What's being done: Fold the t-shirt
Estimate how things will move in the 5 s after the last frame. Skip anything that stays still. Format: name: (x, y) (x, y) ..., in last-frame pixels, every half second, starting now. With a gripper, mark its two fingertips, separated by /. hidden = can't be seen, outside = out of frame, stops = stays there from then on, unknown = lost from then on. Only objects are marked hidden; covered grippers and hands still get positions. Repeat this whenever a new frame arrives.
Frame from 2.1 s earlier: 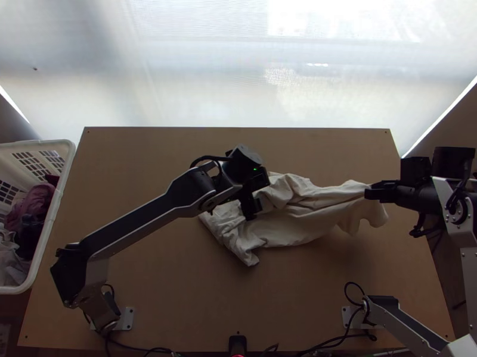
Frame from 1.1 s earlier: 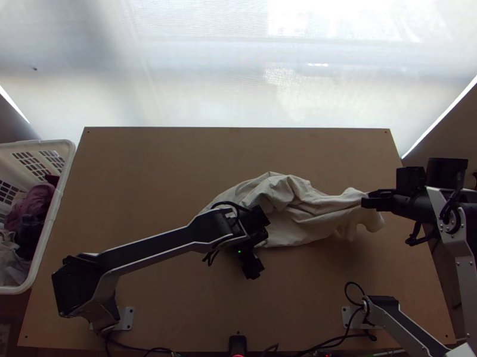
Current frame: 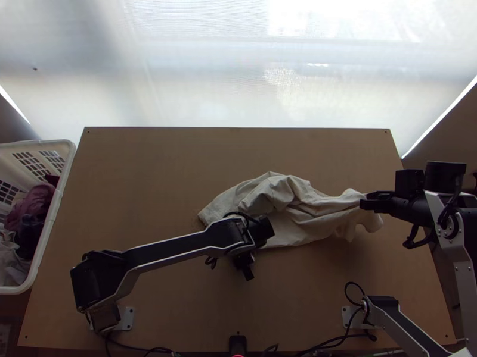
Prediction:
beige t-shirt: (280, 213) (276, 216) (274, 217) (274, 217) (274, 217) (274, 217) (271, 218) (268, 222) (254, 222) (242, 220) (236, 225)
robot's left gripper: (239, 250)/(242, 259) (217, 254)/(218, 260) (200, 246)/(208, 274) (215, 258)/(232, 276) (229, 268)/(246, 290) (226, 258)/(242, 280) (236, 270)/(236, 271) (221, 251)/(221, 251) (175, 226)/(175, 226) (151, 200)/(151, 200) (153, 239)/(153, 239)
robot's right gripper: (365, 196)/(365, 196) (362, 195)/(362, 195) (357, 195)/(357, 195) (354, 198)/(354, 198) (354, 200)/(354, 200) (353, 199)/(353, 199) (350, 203)/(350, 203) (350, 205)/(350, 205) (350, 204)/(350, 204) (356, 192)/(356, 192) (335, 213)/(335, 213)

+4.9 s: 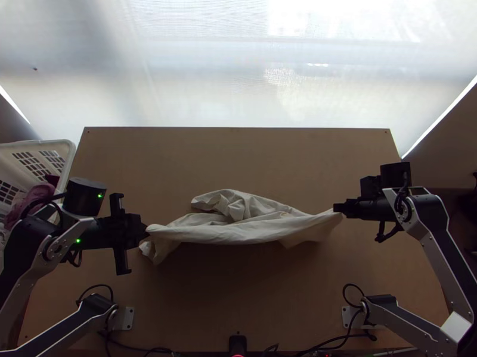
beige t-shirt: (237, 222) (234, 235) (233, 237) (229, 237) (225, 239) (224, 240) (224, 240) (224, 240) (224, 240) (238, 228) (230, 220)
robot's left gripper: (153, 231)/(153, 231) (160, 263)/(160, 263) (165, 251)/(161, 277) (141, 206)/(143, 234) (139, 203)/(143, 235) (167, 274)/(160, 307) (180, 284)/(178, 315) (178, 281)/(178, 309) (175, 296)/(175, 300) (171, 243)/(171, 243) (138, 198)/(138, 198)
robot's right gripper: (338, 208)/(338, 208) (321, 226)/(321, 226) (313, 221)/(313, 221) (320, 211)/(320, 211) (328, 202)/(328, 202) (322, 205)/(322, 205) (320, 204)/(320, 204) (320, 202)/(320, 202) (321, 202)/(321, 202) (326, 194)/(326, 194) (322, 206)/(322, 206)

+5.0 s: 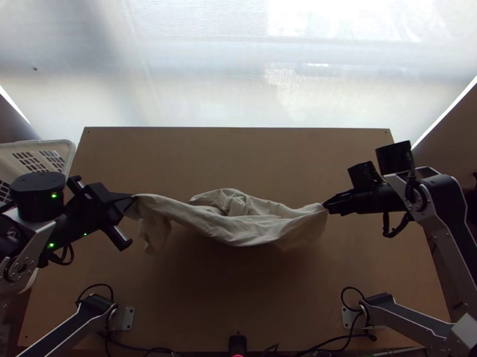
beige t-shirt: (230, 220) (216, 216) (216, 219) (215, 222) (213, 217) (208, 192) (207, 197) stops
robot's left gripper: (138, 198)/(138, 198) (89, 192)/(89, 192) (77, 231)/(77, 231) (109, 219)/(109, 219) (109, 174)/(109, 174) (118, 141)/(118, 141) (118, 136)/(136, 147) (110, 140)/(134, 157) (149, 209)/(156, 237) (158, 235)/(156, 260) (159, 236)/(156, 259)
robot's right gripper: (322, 206)/(322, 206) (353, 197)/(353, 197) (359, 219)/(359, 219) (355, 203)/(355, 203) (333, 175)/(333, 175) (317, 152)/(317, 152) (300, 147)/(311, 148) (290, 175)/(311, 171) (288, 234)/(303, 212) (276, 244)/(285, 219) (272, 246)/(280, 221)

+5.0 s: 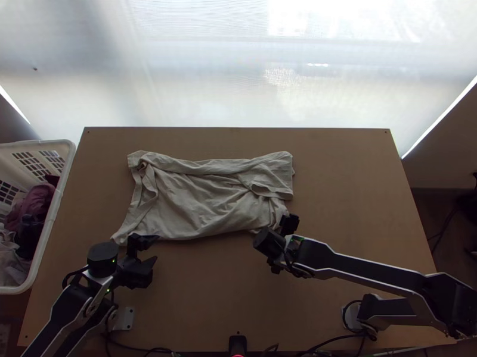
beige t-shirt: (207, 197) (207, 197) (207, 197) (208, 196) (208, 194) (214, 207) (216, 221) (207, 221) (203, 218) (205, 209) (207, 193)
robot's left gripper: (159, 236)/(156, 259) (145, 226)/(146, 248) (138, 224)/(140, 240) (138, 228)/(138, 229) (132, 220)/(132, 220) (119, 219)/(119, 219) (108, 222)/(108, 222) (79, 199)/(79, 199) (48, 177)/(48, 177) (79, 154)/(79, 154) (103, 116)/(103, 116)
robot's right gripper: (272, 246)/(280, 221) (271, 244)/(279, 221) (272, 241)/(279, 221) (271, 232)/(273, 226) (274, 226)/(274, 226) (290, 238)/(290, 238) (305, 250)/(305, 250) (321, 236)/(321, 236) (346, 196)/(346, 196) (338, 174)/(338, 174) (316, 147)/(316, 147)

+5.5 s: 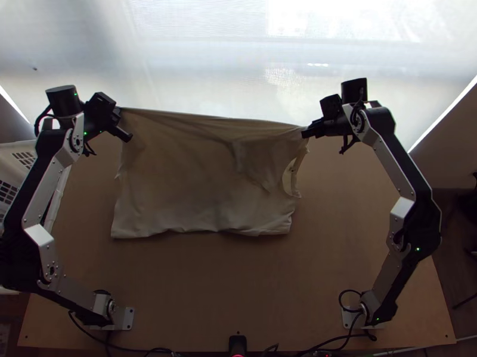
beige t-shirt: (209, 176) (210, 179) (210, 184) (209, 190) stops
robot's left gripper: (120, 109)/(120, 109) (136, 122)/(136, 122) (138, 142)/(138, 142) (133, 165)/(133, 165) (138, 181)/(138, 181) (142, 192)/(146, 198) (125, 187)/(141, 203) (110, 167)/(130, 183) (133, 204)/(144, 230) (143, 214)/(152, 238) (148, 226)/(152, 249)
robot's right gripper: (309, 128)/(309, 128) (301, 128)/(301, 128) (298, 139)/(298, 139) (303, 159)/(303, 159) (299, 177)/(299, 177) (290, 186)/(291, 185) (288, 193)/(304, 184) (287, 198)/(306, 187) (280, 234)/(295, 214) (281, 239)/(291, 217) (279, 239)/(288, 217)

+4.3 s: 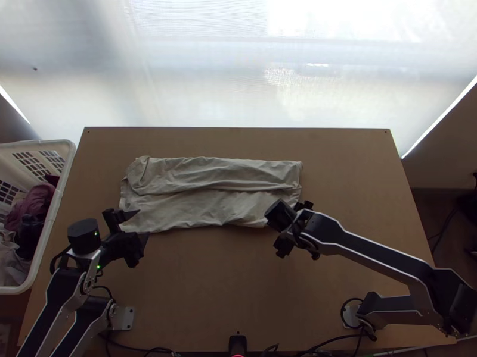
beige t-shirt: (209, 193) (209, 193) (209, 193) (209, 193) (210, 193) (210, 191) (215, 196) (218, 208) (220, 214) (220, 211) (221, 208)
robot's left gripper: (140, 210)/(150, 234) (147, 223)/(153, 246) (144, 219)/(148, 241) (141, 215)/(145, 234) (142, 216)/(143, 226) (141, 215)/(141, 215) (138, 223)/(138, 223) (136, 234)/(136, 234) (136, 236)/(136, 236) (140, 212)/(140, 212) (142, 203)/(142, 203)
robot's right gripper: (281, 236)/(293, 214) (279, 240)/(289, 218) (278, 238)/(288, 217) (278, 235)/(286, 217) (276, 227)/(280, 217) (278, 218)/(278, 218) (288, 225)/(288, 225) (294, 240)/(294, 239) (296, 240)/(297, 240) (297, 223)/(297, 223) (301, 214)/(301, 214)

